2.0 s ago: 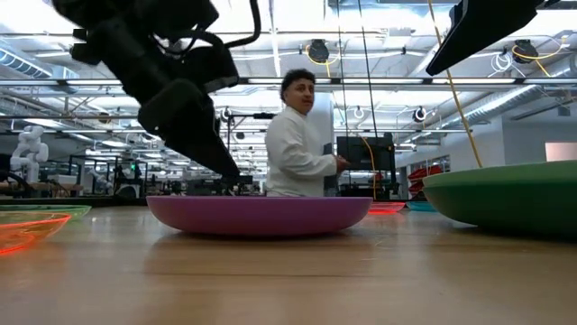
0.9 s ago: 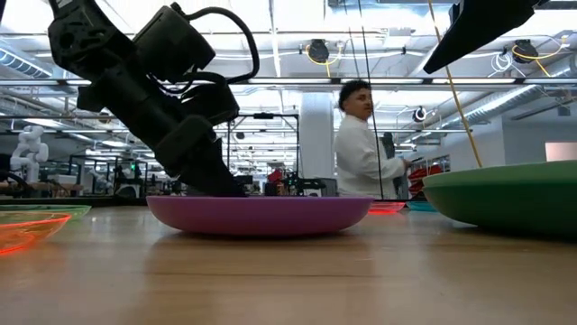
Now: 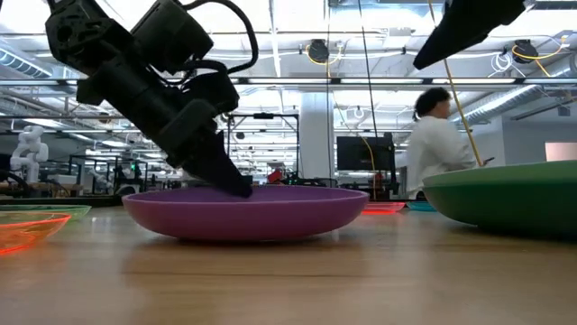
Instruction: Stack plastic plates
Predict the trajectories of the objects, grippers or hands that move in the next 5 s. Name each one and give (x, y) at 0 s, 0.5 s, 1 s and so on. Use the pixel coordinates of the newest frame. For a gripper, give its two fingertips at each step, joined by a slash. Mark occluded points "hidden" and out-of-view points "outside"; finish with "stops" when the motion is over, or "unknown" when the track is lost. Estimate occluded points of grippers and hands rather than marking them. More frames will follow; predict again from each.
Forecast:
purple plastic plate: (245, 212) (261, 186) (293, 150) (298, 163) (313, 139) (434, 102) (549, 108) (552, 144) hidden hidden hidden
robot's left gripper: (250, 190)/(250, 190) (264, 144)/(264, 144) (283, 112)/(283, 112) (286, 106)/(287, 106) (274, 66)/(275, 63) (245, 27)/(245, 21) (242, 34)/(241, 28) (242, 34)/(241, 29) (243, 38)/(243, 30) (255, 64)/(258, 55) (263, 66)/(268, 56)
robot's right gripper: (415, 62)/(414, 66) (348, 89)/(351, 95) (321, 119)/(326, 125) (321, 128)/(322, 129) (324, 128)/(324, 128) (432, 53)/(431, 55) (500, 105)/(499, 106) (518, 138)/(512, 146) (466, 126)/(465, 131) (438, 68)/(433, 74) (441, 58)/(433, 63)

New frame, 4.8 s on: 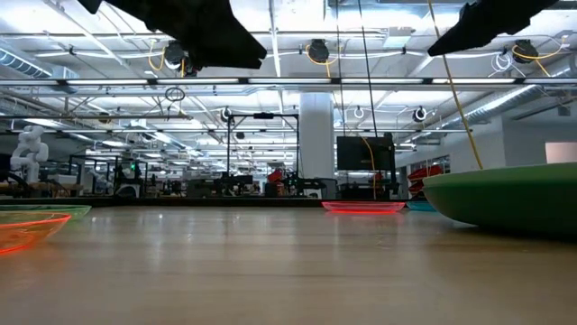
robot's left gripper: (261, 63)/(265, 52) (279, 73)/(287, 64) (326, 101)/(335, 99) (329, 146)/(339, 146) (308, 160)/(320, 154) (318, 154)/(331, 146) (334, 172)/(348, 167) (316, 181)/(330, 177) (320, 189)/(334, 186) (330, 170)/(342, 168) (301, 113)/(309, 113)
robot's right gripper: (437, 45)/(430, 52) (449, 28)/(442, 37) (459, 25)/(451, 36) (463, 22)/(453, 35) (463, 23)/(453, 36) (462, 21)/(452, 33) (456, 28)/(450, 39) (456, 28)/(450, 39) (456, 28)/(450, 39) (453, 31)/(450, 43) (437, 40)/(437, 58)

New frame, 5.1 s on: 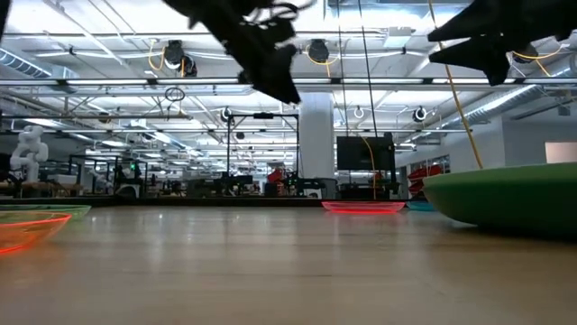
translucent pink plate: (363, 207) (363, 207) (363, 207) (363, 207) (363, 207) (361, 207) (356, 207) (352, 207) (359, 176) (369, 137) (380, 97)
robot's left gripper: (290, 101)/(298, 101) (263, 76)/(268, 76) (255, 68)/(260, 68) (252, 70)/(257, 70) (250, 74)/(255, 73) stops
robot's right gripper: (430, 37)/(431, 56) (382, 56)/(392, 71) (383, 130)/(399, 136) (393, 186)/(411, 189) (393, 201)/(411, 203) (390, 211)/(407, 212) (385, 207)/(390, 208) (384, 206)/(384, 206) (377, 185)/(377, 185) (370, 165)/(370, 165) (394, 105)/(394, 105)

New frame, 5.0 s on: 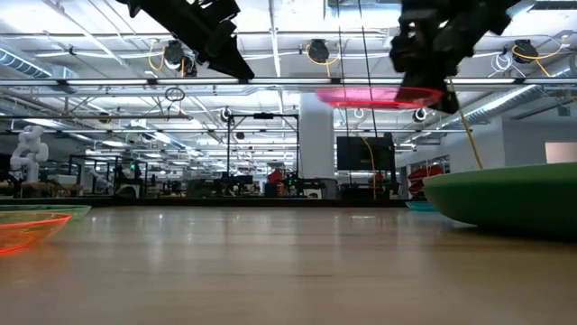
translucent pink plate: (380, 97) (492, 70) (552, 152) (550, 154) hidden hidden hidden hidden hidden hidden hidden
robot's left gripper: (248, 77)/(253, 77) (248, 77)/(253, 76) (248, 77)/(253, 76) (248, 77)/(253, 76) (248, 77)/(253, 76) (248, 78)/(253, 76) (253, 70)/(258, 68) (256, 63)/(262, 62) stops
robot's right gripper: (394, 105)/(394, 105) (490, 102)/(490, 102) (555, 142)/(555, 142) (550, 142)/(550, 142) (547, 140)/(550, 143) (494, 135)/(500, 140) (420, 130)/(426, 135) (370, 147)/(374, 150) (375, 159)/(380, 160) (399, 182)/(404, 181) (397, 189)/(405, 187)

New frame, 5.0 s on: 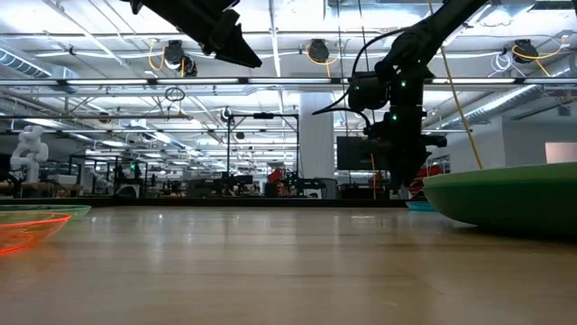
translucent teal plate: (442, 206) (442, 206) (442, 206) (439, 206) (435, 204) (422, 193) (402, 165) (403, 102) (484, 98) (555, 111) (557, 159)
robot's right gripper: (397, 189)/(405, 187) (398, 190)/(408, 188) (410, 209)/(420, 205) (410, 209)/(413, 208) (410, 208)/(410, 208) (400, 187)/(400, 187) (387, 147)/(387, 147) (398, 68)/(398, 68) (564, 24)/(564, 24) outside outside

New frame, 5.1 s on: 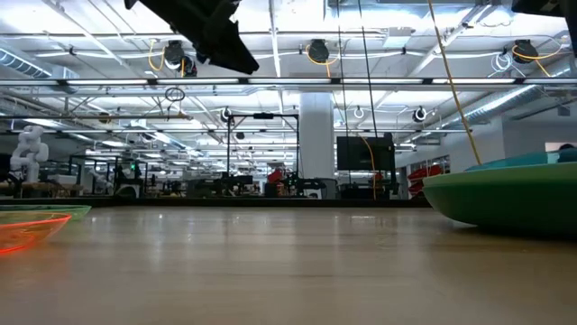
robot's left gripper: (253, 71)/(258, 67) (220, 88)/(220, 81) (181, 80)/(173, 66) (162, 86)/(148, 72) (167, 89)/(155, 79) (170, 89)/(159, 79) (170, 89)/(159, 79) (168, 90)/(157, 81) (119, 111)/(92, 99) (60, 198)/(10, 203) (63, 231)/(9, 236)
robot's right gripper: outside (476, 40)/(463, 42) (424, 45)/(416, 45) (455, 52)/(446, 59) (546, 149)/(546, 149) (541, 183)/(541, 182) (521, 172)/(521, 172) (536, 185)/(536, 185) (475, 146)/(475, 146) (434, 110)/(434, 110) (431, 106)/(431, 106)

